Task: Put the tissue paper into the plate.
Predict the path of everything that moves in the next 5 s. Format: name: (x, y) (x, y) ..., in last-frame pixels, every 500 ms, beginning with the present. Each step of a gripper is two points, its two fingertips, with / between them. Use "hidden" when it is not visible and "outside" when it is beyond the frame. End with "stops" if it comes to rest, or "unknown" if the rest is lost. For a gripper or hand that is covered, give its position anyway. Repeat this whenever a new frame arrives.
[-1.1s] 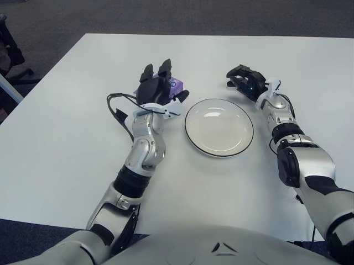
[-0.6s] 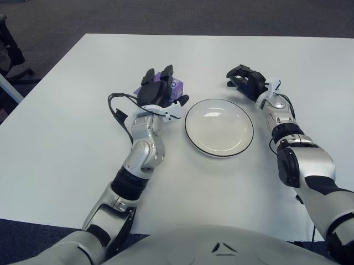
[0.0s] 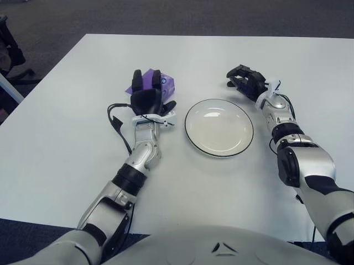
purple tissue pack: (152, 88) (148, 84) (148, 84) (146, 83) (143, 81) (142, 81) (148, 86) (165, 81) (187, 76) (206, 95) (225, 114)
left gripper: (175, 102)/(158, 71) (167, 97)/(150, 64) (165, 93)/(147, 58) (162, 90)/(144, 63) (157, 85)/(139, 66) (153, 81)/(141, 67) (160, 92)/(151, 73) (174, 95)/(172, 71) (191, 95)/(194, 68) (205, 113)/(213, 87) (220, 132)/(232, 106)

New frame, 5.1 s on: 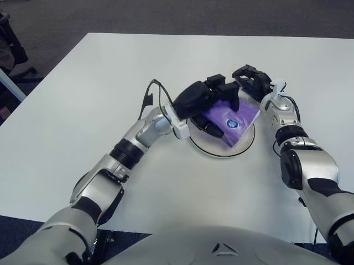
purple tissue pack: (228, 118) (221, 116) (219, 118) (218, 116) (221, 117) stops
left gripper: (222, 135)/(236, 109) (217, 133)/(228, 108) (214, 133)/(231, 105) (213, 130)/(237, 93) (216, 125)/(239, 82) (215, 111)/(235, 60) (207, 98)/(220, 52) (196, 89)/(200, 56) (185, 80)/(180, 59) (176, 89)/(174, 70) (170, 95)/(168, 77)
right gripper: (233, 84)/(233, 76) (233, 84)/(233, 76) (233, 84)/(233, 76) (235, 84)/(235, 76) (238, 85)/(239, 77) (243, 85)/(244, 77) (252, 86)/(253, 77) (261, 87)/(264, 79) (271, 88)/(275, 80) (278, 87)/(284, 82) (278, 86)/(286, 81)

